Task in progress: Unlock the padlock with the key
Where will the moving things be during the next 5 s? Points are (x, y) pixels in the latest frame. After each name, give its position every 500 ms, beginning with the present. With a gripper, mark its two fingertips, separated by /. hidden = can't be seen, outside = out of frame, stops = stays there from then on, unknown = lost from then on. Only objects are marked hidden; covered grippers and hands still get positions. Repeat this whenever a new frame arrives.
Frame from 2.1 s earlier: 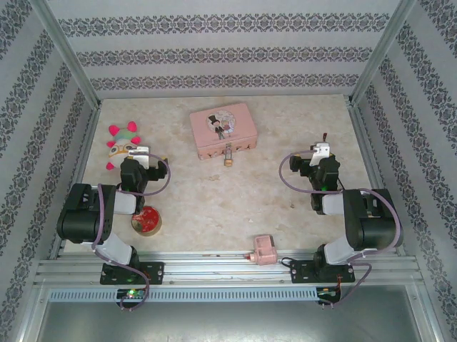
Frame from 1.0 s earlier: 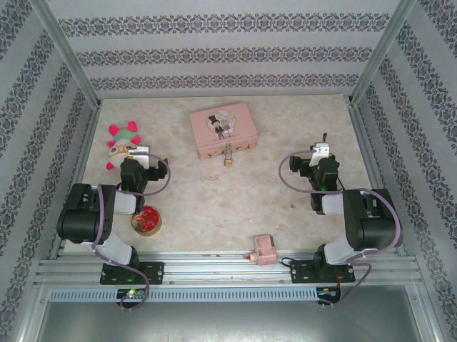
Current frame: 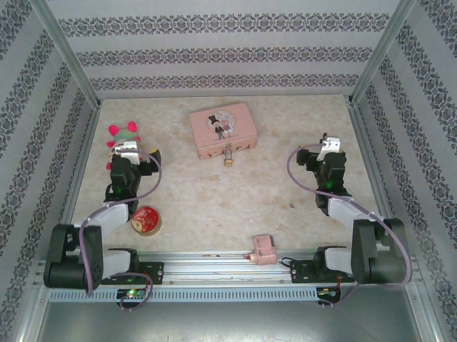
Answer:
small metal key: (292, 206) hidden hidden hidden hidden hidden hidden hidden hidden (225, 180) (224, 177)
robot's left gripper: (128, 151)/(153, 150) (151, 158)/(177, 157) (165, 167)/(190, 163) (165, 165)/(189, 160) (165, 165)/(189, 160) (164, 165)/(188, 159) (160, 164)/(184, 157) (152, 165)/(175, 155) (171, 150)/(193, 144) (205, 161)/(218, 159) (215, 172)/(223, 171)
robot's right gripper: (305, 146)/(331, 150) (307, 169)/(327, 176) (292, 200)/(304, 204) (290, 205)/(297, 208) (290, 205)/(295, 207) (291, 207)/(294, 208) (290, 205)/(290, 205) (254, 187)/(254, 187) (231, 193)/(231, 193) (228, 183)/(228, 183) (226, 180)/(226, 180)

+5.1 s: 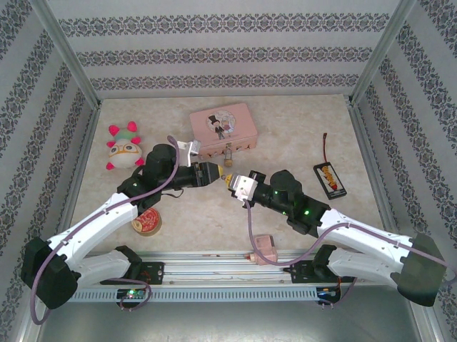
small metal key: (224, 177) (224, 176) (222, 175) (219, 168) (222, 163) stops
robot's left gripper: (216, 172)/(223, 171) (222, 168)/(222, 168) (220, 169)/(220, 169) (217, 160)/(217, 160) (219, 156)/(219, 156) (220, 155)/(221, 155) stops
robot's right gripper: (226, 180)/(226, 180) (226, 180)/(226, 179) (227, 179)/(233, 168) (248, 160)/(257, 155) (236, 164)/(239, 162) (227, 164)/(229, 163) (224, 164)/(226, 163) stops

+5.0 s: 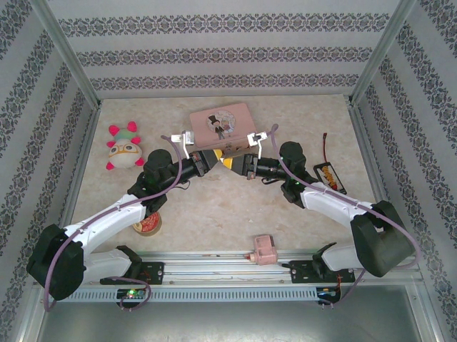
small metal key: (222, 160) (235, 157) (257, 166) (270, 179) (274, 183) (276, 182) (274, 183) (271, 185) (268, 186) (264, 187) (260, 188)
pink tin box: (224, 130) (224, 130) (224, 130) (224, 130) (224, 130) (224, 130) (224, 133) (225, 138) (226, 143) (228, 144) (231, 146)
robot's left gripper: (221, 152)/(221, 152) (202, 150)/(216, 146) (205, 154)/(230, 151) (216, 164)/(238, 163) (218, 161)/(234, 161) (220, 158)/(233, 159) (224, 157)/(230, 157) (226, 161)/(231, 160) (238, 174)/(244, 172) (245, 177)/(250, 174) (246, 176)/(251, 173)
robot's right gripper: (224, 162)/(224, 162) (237, 159)/(237, 159) (262, 171)/(263, 171) (273, 184)/(273, 184) (277, 185)/(277, 185) (277, 184)/(277, 184) (276, 182)/(276, 182) (273, 183)/(273, 183) (272, 191)/(272, 191) (262, 195)/(262, 195) (261, 193)/(261, 193)

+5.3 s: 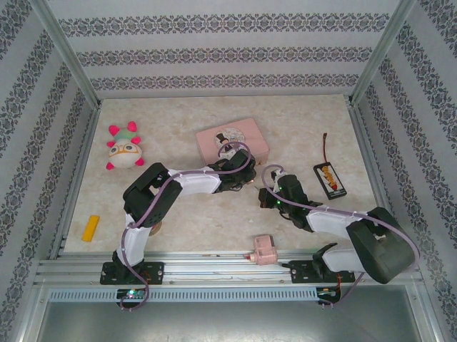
small metal key: (257, 188) (257, 187) (256, 185) (256, 183) (256, 182) (256, 181) (257, 180) stops
robot's right gripper: (260, 192)/(260, 192) (259, 191)/(259, 191) (259, 189)/(259, 189) (259, 186)/(259, 186) (258, 186)/(258, 186) (259, 184)/(259, 184) stops

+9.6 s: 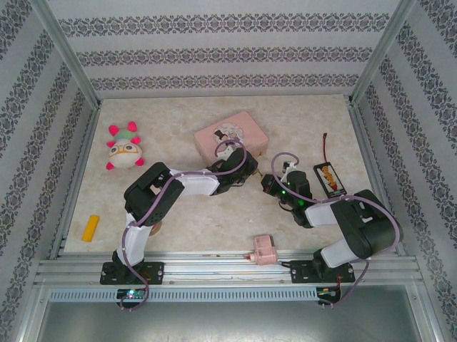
robot's left gripper: (250, 168)/(254, 164) (250, 167)/(254, 164) (250, 167)/(254, 164) (250, 167)/(254, 164) (250, 167)/(254, 163) (248, 166)/(252, 162) (247, 173)/(260, 163) (239, 175)/(251, 166) (239, 167)/(247, 160) (241, 166)/(246, 162) (242, 163)/(244, 162)
robot's right gripper: (262, 177)/(262, 177) (261, 178)/(261, 178) (260, 177)/(260, 177) (257, 174)/(257, 174) (257, 174)/(257, 174) (254, 173)/(254, 173) (254, 171)/(254, 171) (254, 171)/(254, 171) (252, 170)/(252, 170) stops

